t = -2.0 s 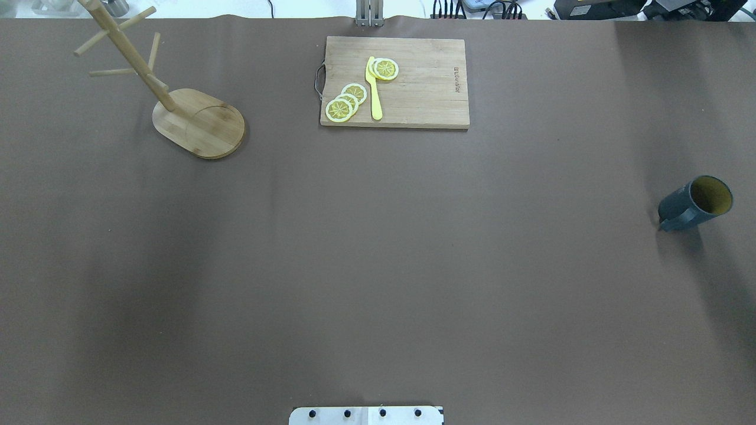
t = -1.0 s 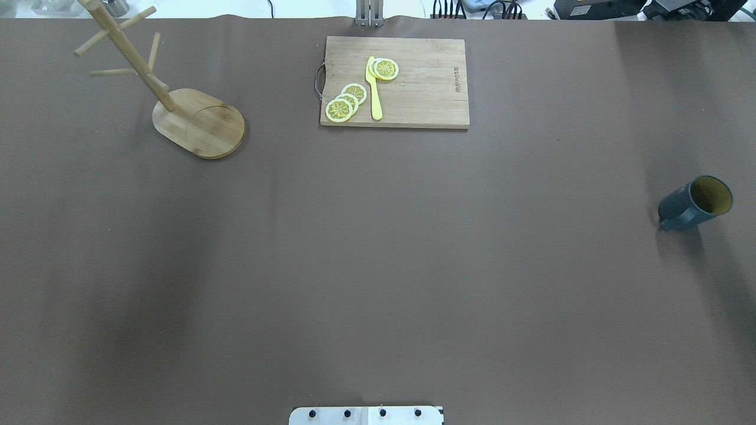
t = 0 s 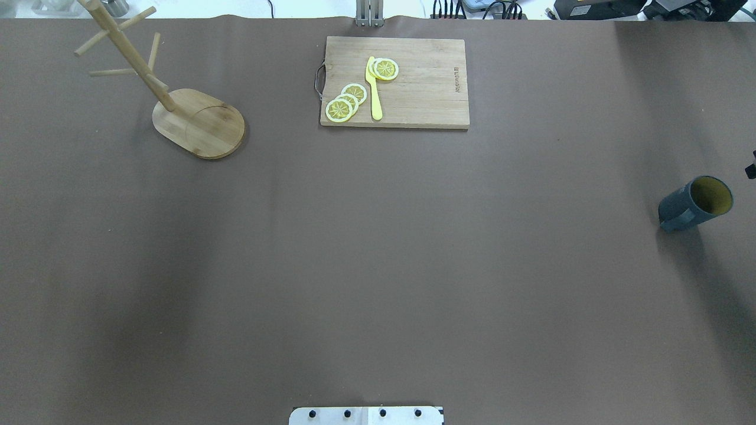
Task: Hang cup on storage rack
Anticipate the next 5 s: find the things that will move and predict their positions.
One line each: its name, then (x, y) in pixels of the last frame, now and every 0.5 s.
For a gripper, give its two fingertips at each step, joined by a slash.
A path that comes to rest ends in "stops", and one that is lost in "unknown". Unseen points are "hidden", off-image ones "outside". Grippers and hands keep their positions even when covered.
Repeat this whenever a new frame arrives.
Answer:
dark blue mug: (695, 203) (695, 203) (693, 202) (688, 199) (649, 197) (549, 196) (450, 195) (388, 224) (365, 241) stops
robot's left gripper: outside outside outside outside outside outside outside outside outside outside/(33, 155) (155, 172)/(185, 192)
robot's right gripper: (751, 174)/outside (709, 174)/(753, 173) (699, 186)/(741, 183) (705, 192)/(724, 190) (706, 185)/(709, 185) (607, 167)/(609, 167) (475, 186)/(477, 186) (405, 217)/(408, 217) (384, 234)/(386, 233) (390, 213)/(422, 205) (540, 172)/(582, 166)

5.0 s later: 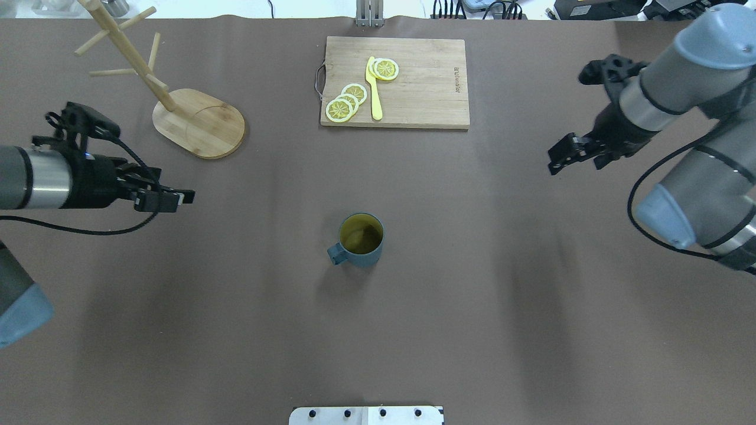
dark blue mug: (359, 240) (359, 240) (359, 240) (359, 240) (359, 240) (359, 240) (360, 238) (332, 190) (285, 131) (234, 71) (192, 21)
robot's left gripper: (164, 174)/(194, 195) (270, 201)/(295, 228) (304, 240)/(330, 269) (321, 245)/(346, 273) (324, 244)/(346, 269) (329, 245)/(346, 264) (338, 247)/(345, 254) (318, 213)/(325, 217) (257, 137)/(262, 133) (202, 73)/(204, 64) (189, 42)/(186, 30)
robot's right gripper: (552, 169)/(594, 164) (731, 139)/outside outside stops

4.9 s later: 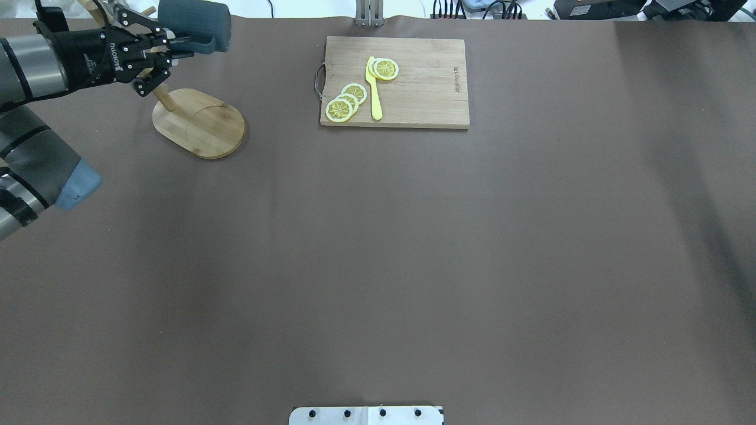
dark blue mug: (195, 24) (180, 12) (165, 12) (155, 22) (154, 25) stops
robot's left gripper: (192, 49)/(190, 38) (177, 29)/(172, 16) (160, 25)/(153, 13) (152, 39)/(145, 28) (150, 51)/(142, 38) (139, 82)/(111, 38) (84, 123)/(48, 75) (37, 147)/(15, 116) outside outside outside

